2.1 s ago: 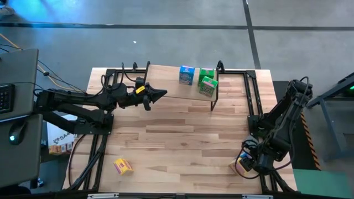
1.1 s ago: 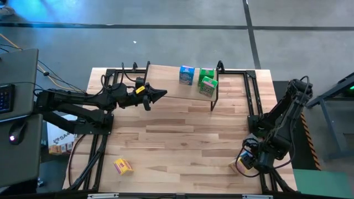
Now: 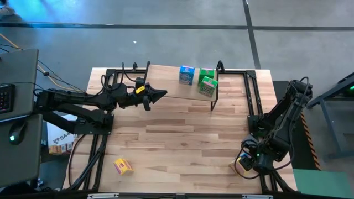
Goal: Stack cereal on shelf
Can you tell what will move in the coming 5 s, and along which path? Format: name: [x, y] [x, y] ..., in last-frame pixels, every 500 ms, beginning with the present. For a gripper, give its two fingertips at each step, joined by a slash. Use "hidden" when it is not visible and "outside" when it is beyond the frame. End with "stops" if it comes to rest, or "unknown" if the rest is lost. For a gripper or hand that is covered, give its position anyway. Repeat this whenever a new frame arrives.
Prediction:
blue cereal box: [248, 148] [247, 150] [247, 153] [246, 155] [245, 156] [245, 156] [245, 157] [244, 158] [244, 158] [241, 157] [228, 148]
robot's right gripper: [244, 162]/[252, 155] [242, 161]/[250, 155] [245, 164]/[253, 158] [245, 165]/[253, 158] [245, 165]/[252, 158] [244, 162]/[252, 156] [244, 163]/[252, 157] [244, 163]/[253, 158] [245, 162]/[251, 158] [246, 159]/[250, 157] [236, 149]/[239, 147]

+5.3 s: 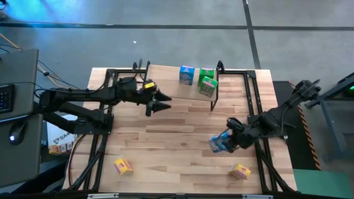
blue cereal box: [220, 143] [201, 134] [191, 136] [190, 135] [189, 135] [188, 134] [188, 133] [187, 133] [184, 122] [179, 93] [183, 87]
robot's left gripper: [172, 100]/[171, 107] [180, 124]/[177, 131] [184, 129]/[181, 136] [184, 133]/[181, 140] [184, 126]/[181, 133] [185, 133]/[181, 140] [187, 132]/[185, 138] [186, 133]/[185, 137] [184, 125]/[182, 128] [177, 90]/[177, 94] [182, 87]/[184, 91]
robot's right gripper: [223, 143]/[226, 140] [205, 135]/[207, 133] [194, 136]/[196, 134] [193, 132]/[194, 130] [192, 132]/[193, 129] [191, 131]/[192, 128] [190, 130]/[191, 128] [191, 130]/[193, 128] [202, 126]/[204, 121] [202, 122]/[205, 118] [201, 116]/[205, 111]

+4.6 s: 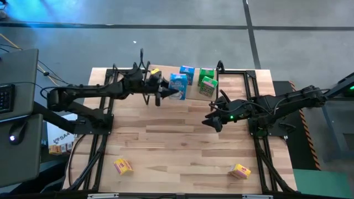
blue cereal box: [178, 87] [184, 87] stops
robot's left gripper: [178, 87]/[178, 91] [183, 86]/[185, 90] [185, 88]/[187, 91] [184, 86]/[186, 90] [183, 85]/[187, 91] [179, 84]/[183, 92] [170, 85]/[174, 93] [173, 95]/[173, 95] [178, 92]/[178, 92] [177, 87]/[177, 87] [174, 83]/[174, 83]
robot's right gripper: [202, 122]/[205, 117] [200, 114]/[204, 110] [200, 113]/[204, 108] [200, 113]/[204, 108] [200, 112]/[205, 108] [200, 112]/[205, 108] [200, 112]/[205, 108] [201, 109]/[205, 105] stops

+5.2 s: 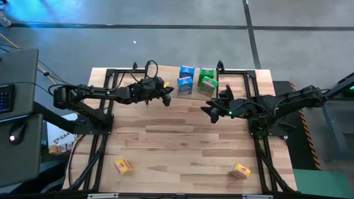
robot's left gripper: [173, 88]/[173, 88] [178, 91]/[178, 91] [179, 87]/[179, 87] [174, 84]/[174, 84] [165, 98]/[165, 98] [162, 113]/[162, 113] [162, 113]/[162, 113] [162, 109]/[163, 113] [151, 119]/[147, 130] [130, 157]/[121, 167] [127, 170]/[117, 179]

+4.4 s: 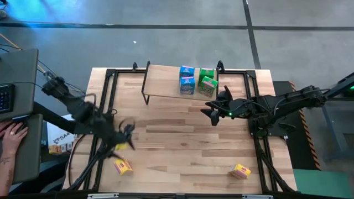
yellow cereal box: [123, 166] [123, 166] [123, 166] [123, 166] [124, 164] [130, 140] [152, 88] [158, 73] stops
robot's left gripper: [135, 150]/[125, 160] [127, 170]/[118, 180] [125, 164]/[117, 173] [127, 162]/[119, 170] [127, 164]/[121, 170] [135, 134]/[132, 141] [150, 81]/[150, 88] [158, 70]/[158, 77] stops

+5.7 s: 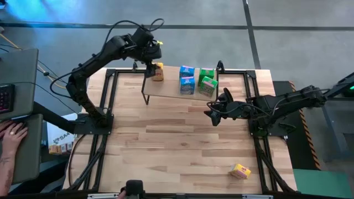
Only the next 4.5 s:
robot's left gripper: [158, 59]/[159, 68] [154, 53]/[157, 62] [151, 54]/[154, 61] [149, 71]/[151, 75] [150, 72]/[151, 78] [157, 92]/[156, 101] [164, 94]/[164, 102] [159, 96]/[160, 103] [157, 95]/[158, 101] [157, 95]/[158, 101]
robot's right gripper: [204, 112]/[209, 107] [204, 112]/[209, 107] [204, 113]/[209, 108] [204, 115]/[208, 108] [204, 117]/[208, 110] [202, 119]/[206, 114] [201, 122]/[204, 116] [221, 152]/[223, 146] [240, 170]/[245, 164] [239, 174]/[244, 167]

